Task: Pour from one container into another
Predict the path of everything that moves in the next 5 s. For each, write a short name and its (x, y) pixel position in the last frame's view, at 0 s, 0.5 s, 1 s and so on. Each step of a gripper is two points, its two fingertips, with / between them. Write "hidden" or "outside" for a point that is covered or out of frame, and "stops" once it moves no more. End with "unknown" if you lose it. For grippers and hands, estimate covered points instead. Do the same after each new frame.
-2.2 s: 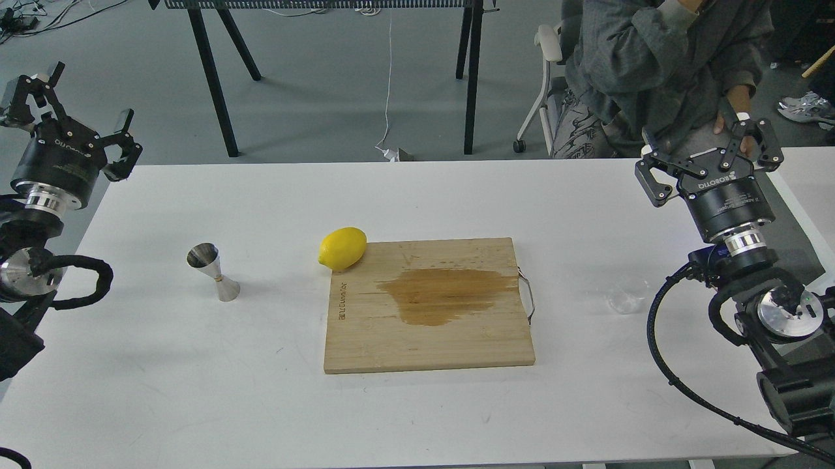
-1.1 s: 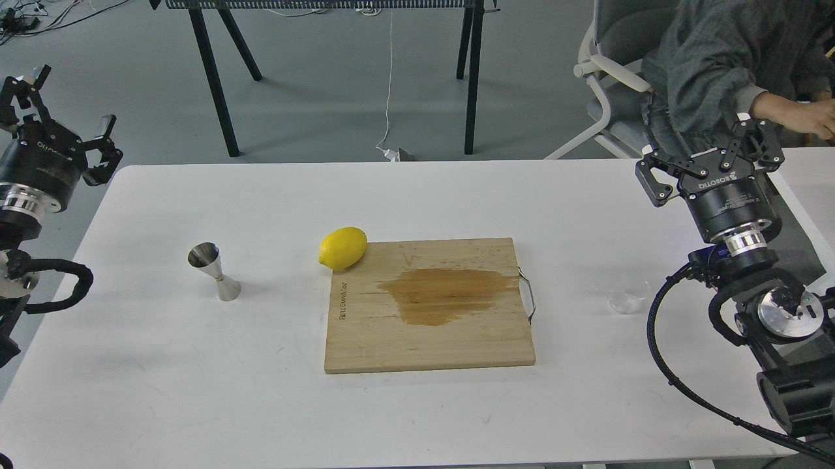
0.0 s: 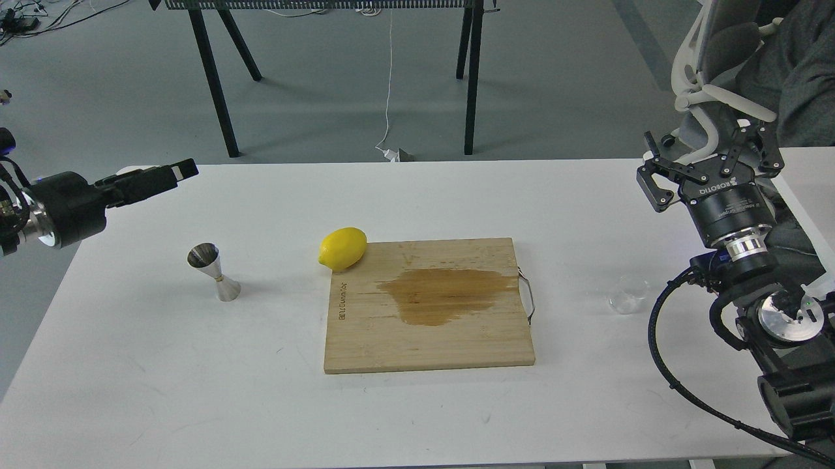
robot's left gripper: (190, 171)/(155, 176) (189, 209)/(153, 210) (194, 251)/(159, 254) (221, 274)/(187, 278) (218, 284)/(182, 288) (238, 279)/(202, 281) (237, 276)/(200, 278) (245, 277)/(208, 280) (250, 274)/(213, 277) (249, 269)/(211, 273) (251, 265)/(215, 269)

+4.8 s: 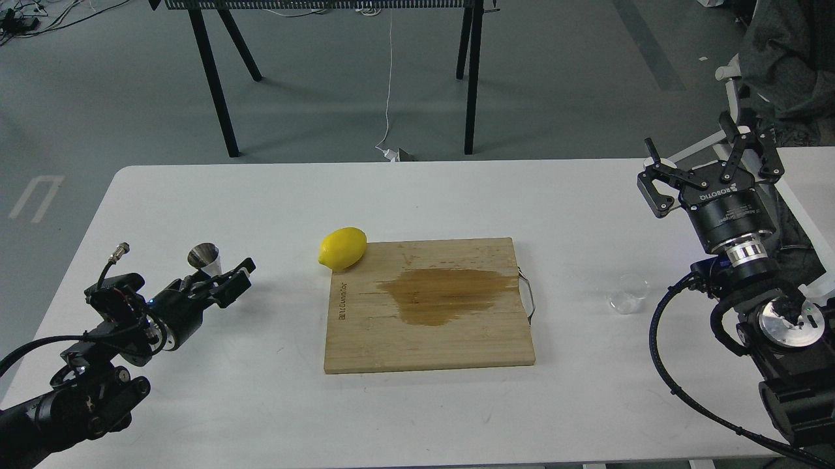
steel jigger: (214, 271) (214, 271) (218, 271) (216, 266) (212, 224) (318, 158) (433, 210) (440, 257) (414, 267) stops
robot's left gripper: (252, 265)/(215, 269) (248, 265)/(222, 267) (247, 265)/(231, 266) (238, 264)/(232, 264) (237, 234)/(233, 234) (341, 152)/(337, 152) (461, 215)/(457, 214) (462, 261)/(458, 259) (435, 267)/(431, 265) (429, 268)/(423, 265) (437, 273)/(418, 262)

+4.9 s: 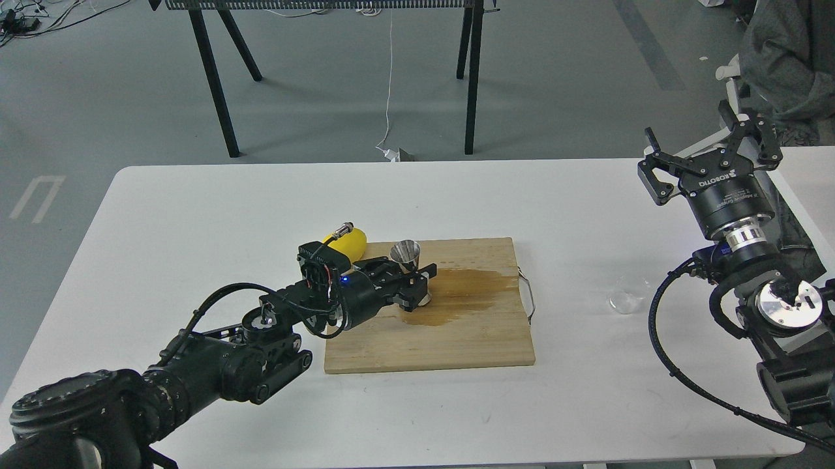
robot's left gripper: (436, 273)/(418, 262) (447, 280)/(417, 263) (457, 287)/(426, 269) (433, 284)/(402, 267) (421, 291)/(390, 274) (386, 289)/(356, 274) (313, 280)/(288, 279) (264, 166)/(270, 203) (80, 77)/(136, 122) (96, 87)/(151, 130) (100, 91)/(154, 134)
robot's right gripper: (723, 104)/(653, 128) (725, 104)/(655, 128) (727, 105)/(658, 129) (730, 104)/(659, 128) (729, 106)/(658, 130) (727, 107)/(657, 131) (726, 121)/(657, 144) (731, 141)/(662, 158) (725, 243)/(664, 250) (686, 293)/(631, 303) (679, 303)/(626, 312)

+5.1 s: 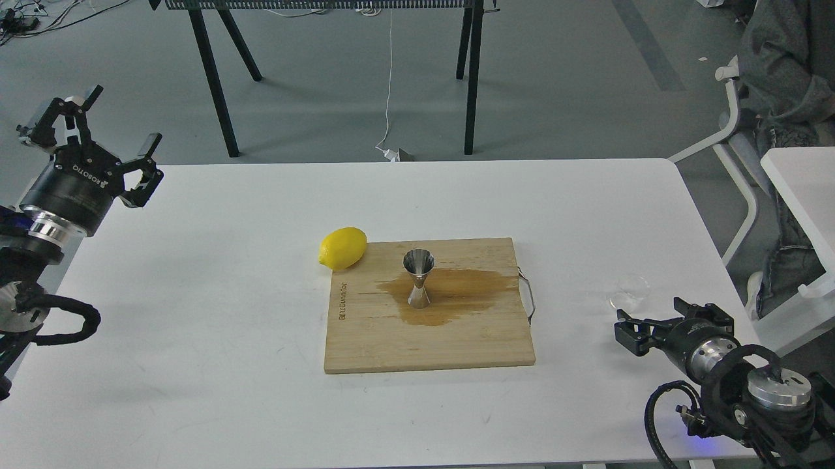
small clear glass cup: (628, 297) (628, 297) (628, 297) (631, 295) (631, 293) (630, 292) (627, 290) (612, 273) (556, 204) (482, 186) (455, 202)
robot's left gripper: (100, 91)/(154, 135) (101, 98)/(155, 141) (101, 106)/(154, 149) (97, 110)/(150, 152) (95, 112)/(148, 154) (91, 114)/(144, 156) (87, 116)/(140, 159) (86, 120)/(139, 162) (94, 122)/(146, 163) stops
robot's right gripper: (676, 301)/(624, 311) (669, 304)/(618, 312) (660, 298)/(610, 306) (659, 288)/(609, 297) (644, 290)/(604, 298) (639, 290)/(607, 298) (633, 287)/(611, 292) (620, 273)/(598, 280) (561, 175)/(542, 192) (474, 164)/(463, 187) (442, 182)/(437, 206)

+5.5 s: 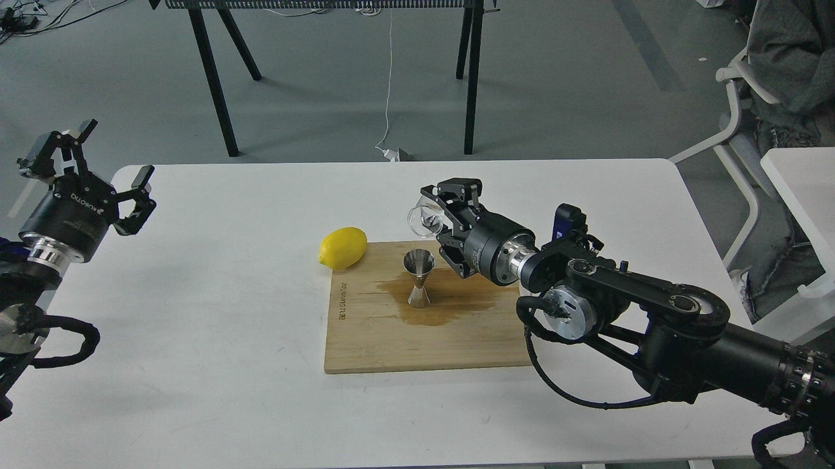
small clear glass cup: (428, 219) (424, 232) (434, 236) (429, 240) (431, 241) (434, 233) (419, 241) stops
robot's left gripper: (94, 125)/(146, 167) (92, 126)/(144, 168) (92, 128)/(144, 170) (92, 129)/(145, 170) (91, 132)/(143, 173) (89, 133)/(142, 174) (87, 138)/(138, 179) (86, 139)/(137, 180) (83, 141)/(135, 181) stops
robot's right gripper: (425, 191)/(426, 214) (418, 204)/(423, 226) (430, 208)/(436, 228) (423, 212)/(432, 231) (423, 213)/(432, 231) (426, 206)/(436, 224) (410, 212)/(420, 229) (407, 215)/(418, 231) (405, 219)/(418, 232) (394, 220)/(409, 232) (397, 223)/(412, 234)

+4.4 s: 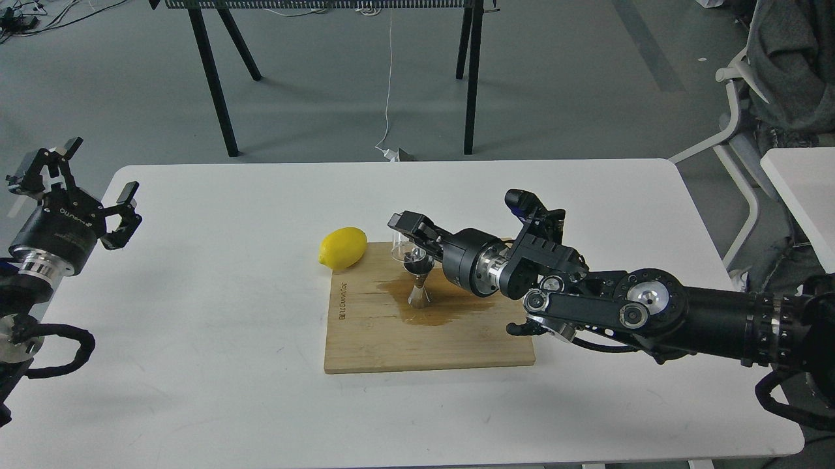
small clear glass cup: (410, 244) (413, 244) (423, 236) (482, 215) (575, 234) (655, 272) (650, 285) (636, 289) stops
robot's right gripper: (394, 220)/(409, 232) (397, 223)/(412, 234) (407, 215)/(423, 225) (466, 190)/(465, 212) (628, 210)/(607, 223) (674, 267)/(650, 273) (660, 277)/(634, 283) (650, 277)/(618, 285) (661, 278)/(611, 291) (674, 287)/(621, 302) (727, 249)/(663, 266)

